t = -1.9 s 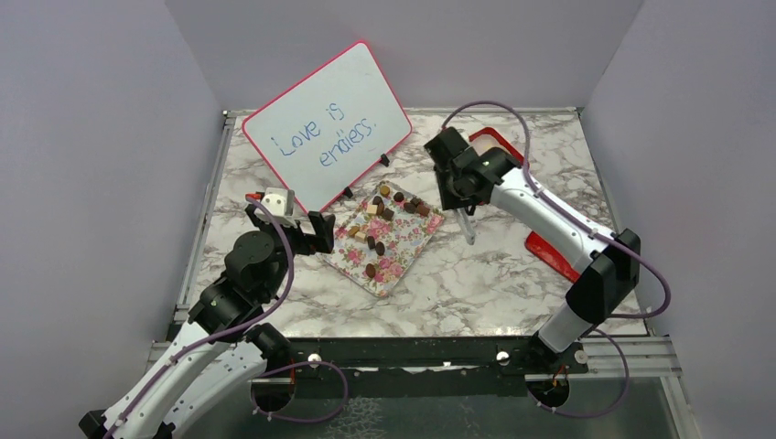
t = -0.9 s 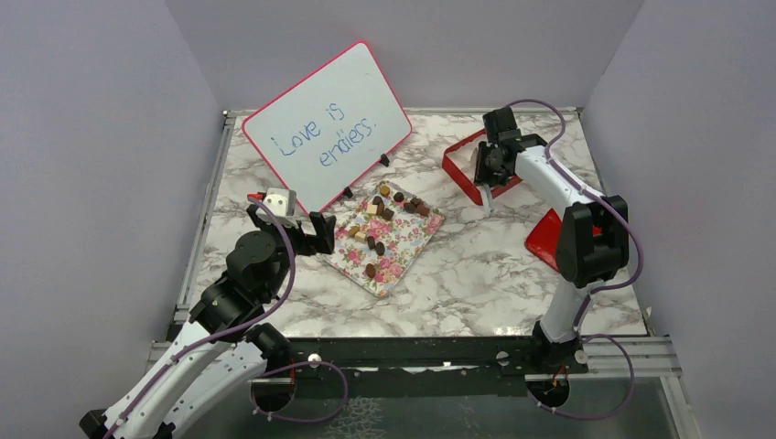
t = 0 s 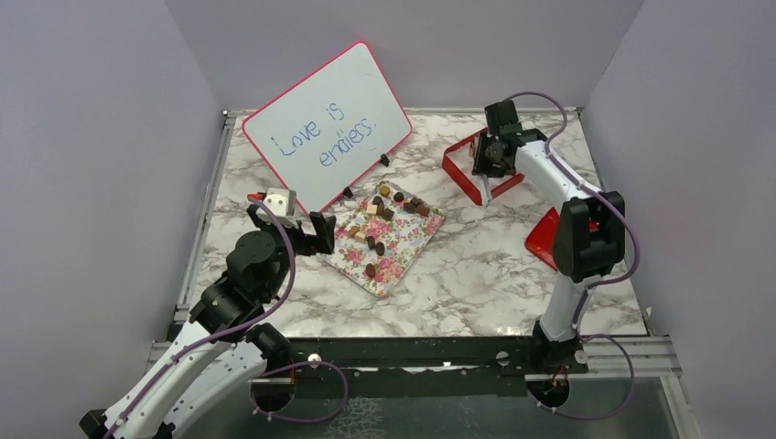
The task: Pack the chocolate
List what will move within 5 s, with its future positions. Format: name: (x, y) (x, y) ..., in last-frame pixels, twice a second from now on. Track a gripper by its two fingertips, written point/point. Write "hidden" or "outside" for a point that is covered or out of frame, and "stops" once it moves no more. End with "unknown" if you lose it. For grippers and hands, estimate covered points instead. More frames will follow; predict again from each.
metal tongs: (480, 173) (480, 172) (489, 173) (486, 188) (456, 217) (418, 255) (407, 282) (400, 293) (398, 293) stops
robot's left gripper: (295, 210)/(334, 216) (295, 210)/(335, 216) (295, 210)/(335, 216) (295, 210)/(335, 216) (293, 210)/(333, 215) (287, 209)/(327, 214) (268, 210)/(309, 210) stops
robot's right gripper: (476, 173)/(485, 174) (474, 173)/(485, 175) (482, 171)/(493, 173) (475, 188)/(487, 188) (445, 218)/(456, 215) (407, 257)/(419, 250) (398, 284)/(410, 276) (391, 293)/(404, 285) (387, 292)/(400, 284) stops

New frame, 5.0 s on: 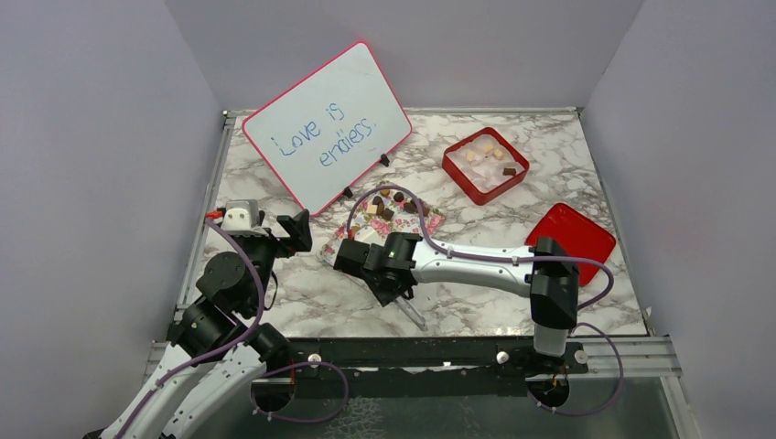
metal tongs: (395, 298) (403, 294) (416, 280) (452, 229) (483, 195) (489, 189) (490, 188) (490, 186) (490, 182) (494, 181) (483, 199)
robot's right gripper: (388, 296)/(397, 290) (392, 295)/(401, 288) (403, 273)/(412, 268) (448, 219)/(458, 217) (478, 188)/(488, 189) (483, 189)/(493, 191) (485, 189)/(494, 190) (486, 187)/(496, 188) (486, 182)/(497, 183) (487, 179)/(499, 180) (477, 195)/(490, 194)

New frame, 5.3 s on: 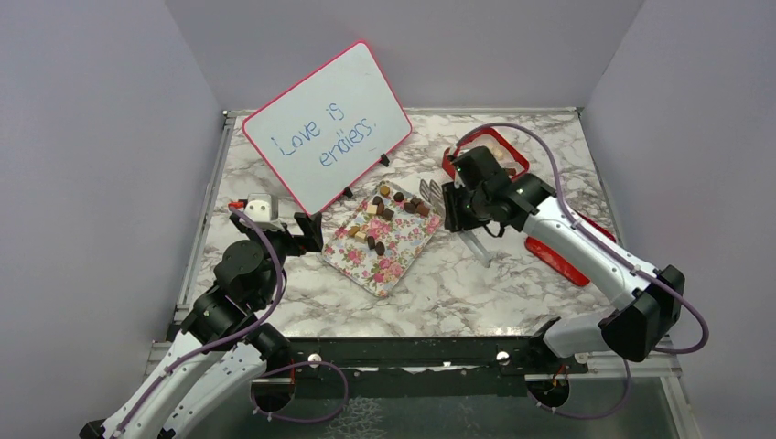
metal tongs: (457, 223) (415, 269) (406, 276) (405, 283) (406, 282) (406, 281) (424, 256) (459, 208) (475, 183) (492, 187) (506, 190)
robot's left gripper: (278, 210)/(319, 212) (274, 210)/(315, 212) (273, 211)/(314, 212) (273, 211)/(314, 212) (273, 211)/(314, 212) (273, 211)/(314, 212) (279, 210)/(320, 213) (298, 211)/(337, 213) (324, 192)/(362, 189) (322, 204)/(360, 203) (322, 204)/(360, 203)
robot's right gripper: (448, 224)/(460, 222) (407, 269)/(419, 263) (394, 276)/(407, 269) (399, 281)/(410, 274) (400, 279)/(409, 273) (401, 277)/(410, 271) (407, 261)/(416, 256) (452, 204)/(463, 201) (468, 180)/(479, 178) (484, 193)/(495, 193) (498, 195)/(508, 196)

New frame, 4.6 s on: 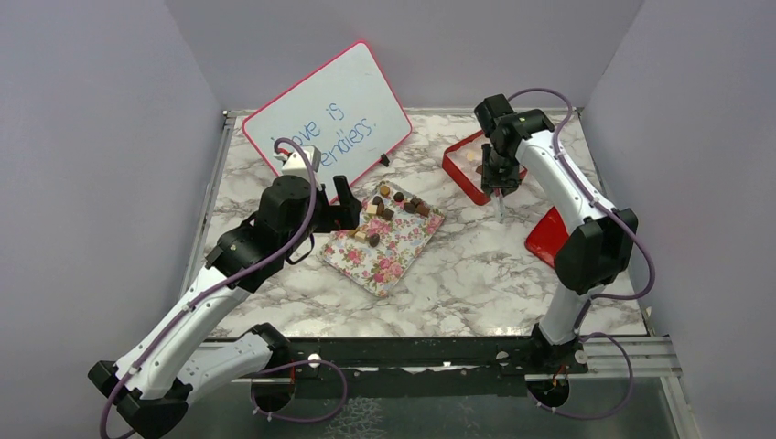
metal tongs: (497, 188) (506, 190) (502, 188) (502, 183) (501, 179) (496, 173) (458, 206) (424, 235) (404, 249) stops
robot's left gripper: (322, 204)/(360, 203) (321, 204)/(359, 202) (321, 200)/(359, 198) (320, 199)/(359, 197) (319, 197)/(358, 195) (318, 198)/(357, 195) (310, 196)/(349, 191) (300, 192)/(340, 187) (292, 192)/(333, 186) stops
robot's right gripper: (491, 194)/(501, 195) (497, 194)/(507, 195) (494, 193)/(505, 194) (495, 190)/(507, 191) (495, 186)/(508, 187) (491, 177)/(505, 178) (460, 210)/(473, 208) (410, 243)/(422, 239) (392, 256)/(405, 250) (395, 258)/(405, 253) (398, 259)/(408, 255)

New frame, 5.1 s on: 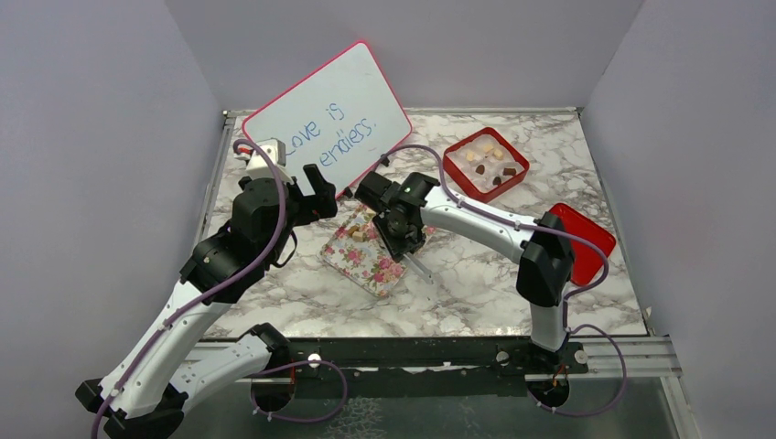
metal tongs: (404, 253) (414, 236) (442, 197) (471, 167) (478, 166) (471, 174) (470, 175) (475, 168) (478, 169) (453, 198) (447, 222)
small dark chocolate: hidden hidden (424, 173) (459, 142) (466, 143) (458, 154) (457, 156) (460, 156) hidden hidden hidden
robot's left gripper: (291, 192)/(332, 186) (294, 192)/(335, 186) (304, 194)/(345, 190) stops
robot's right gripper: (398, 259)/(408, 254) (401, 243)/(411, 240) (437, 200)/(447, 199) (466, 163)/(476, 165) (470, 165)/(480, 168) (465, 177)/(474, 180) (462, 178)/(474, 181) (466, 172)/(478, 174) (474, 165)/(485, 168) (439, 204)/(451, 203) (443, 227)/(457, 223)

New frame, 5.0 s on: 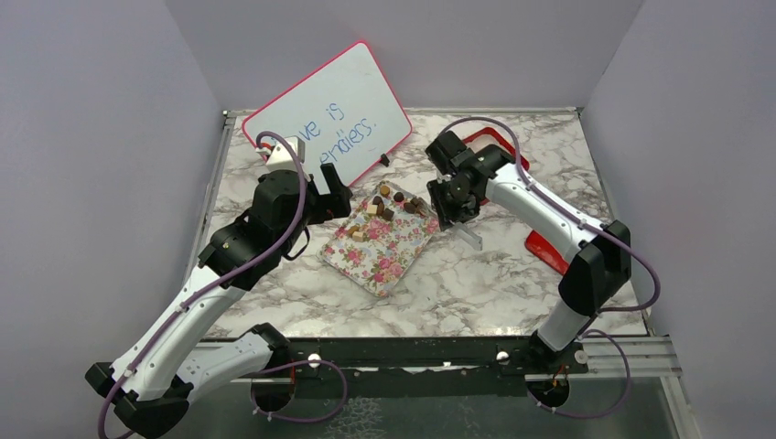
metal tongs: (447, 222) (445, 223) (443, 219) (444, 219) (450, 209) (470, 190) (490, 185) stops
light brown chocolate: (423, 210) (423, 210) (423, 208) (422, 205) (428, 189) (449, 168) (472, 166) stops
robot's right gripper: (443, 227)/(457, 223) (440, 230)/(453, 225) (436, 228)/(448, 223) (438, 227)/(447, 223) (438, 214)/(447, 210) (463, 192)/(472, 191) (486, 189)/(496, 189) (484, 190)/(493, 191) (483, 189)/(494, 189) (482, 182)/(495, 183) (482, 181)/(494, 182)

